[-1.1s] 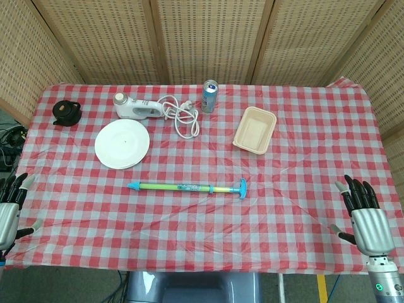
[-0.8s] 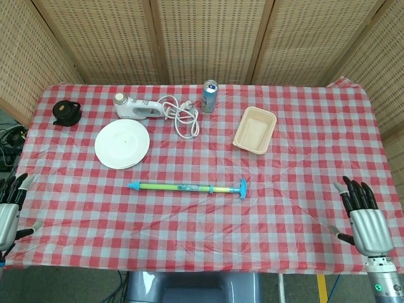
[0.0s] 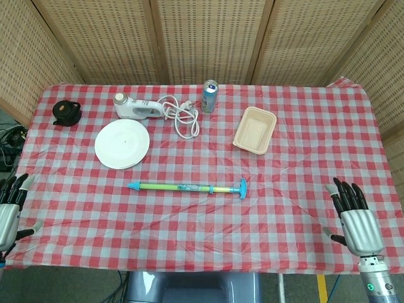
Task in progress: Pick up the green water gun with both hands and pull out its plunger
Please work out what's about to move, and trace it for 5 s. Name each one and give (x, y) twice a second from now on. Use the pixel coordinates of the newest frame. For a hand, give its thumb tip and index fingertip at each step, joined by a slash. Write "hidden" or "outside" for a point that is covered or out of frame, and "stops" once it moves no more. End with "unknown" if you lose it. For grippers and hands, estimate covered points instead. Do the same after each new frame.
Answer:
green water gun: (187, 187) (187, 187) (187, 187) (187, 187) (187, 187) (187, 187) (187, 189) (180, 183) (177, 178) (174, 175) (175, 172)
left hand: (42, 223)/(33, 177) (43, 221)/(36, 175) (42, 217)/(32, 172) (41, 216)/(30, 171) (42, 215)/(33, 171) (43, 216)/(35, 171) (44, 215)/(36, 171) (49, 214)/(43, 169) (56, 195)/(49, 151) (81, 178)/(81, 145) (107, 174)/(112, 152)
right hand: (324, 229)/(326, 186) (295, 207)/(291, 165) (246, 200)/(242, 174) (228, 201)/(222, 181) (227, 198)/(224, 182) (231, 198)/(228, 182) (231, 197)/(228, 184) (228, 192)/(226, 181) (228, 188)/(226, 177) (225, 184)/(223, 174) (225, 183)/(224, 172)

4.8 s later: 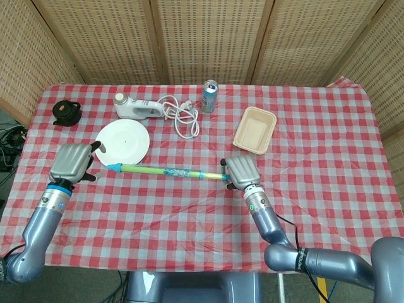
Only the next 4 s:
green water gun: (175, 172) (175, 170) (175, 174) (175, 175) (175, 176) (175, 176) (176, 174) (183, 174) (193, 183)
left hand: (100, 174)/(104, 151) (121, 175)/(126, 155) (128, 177)/(130, 165) (124, 179)/(124, 167) (112, 184)/(111, 171) (97, 188)/(97, 175) (92, 187)/(90, 175) (97, 186)/(96, 175) (97, 190)/(104, 156)
right hand: (225, 183)/(223, 172) (225, 182)/(224, 171) (226, 184)/(225, 174) (229, 184)/(226, 173) (243, 180)/(241, 169) (257, 177)/(255, 167) (266, 175)/(265, 166) (272, 175)/(272, 165) (282, 184)/(283, 152)

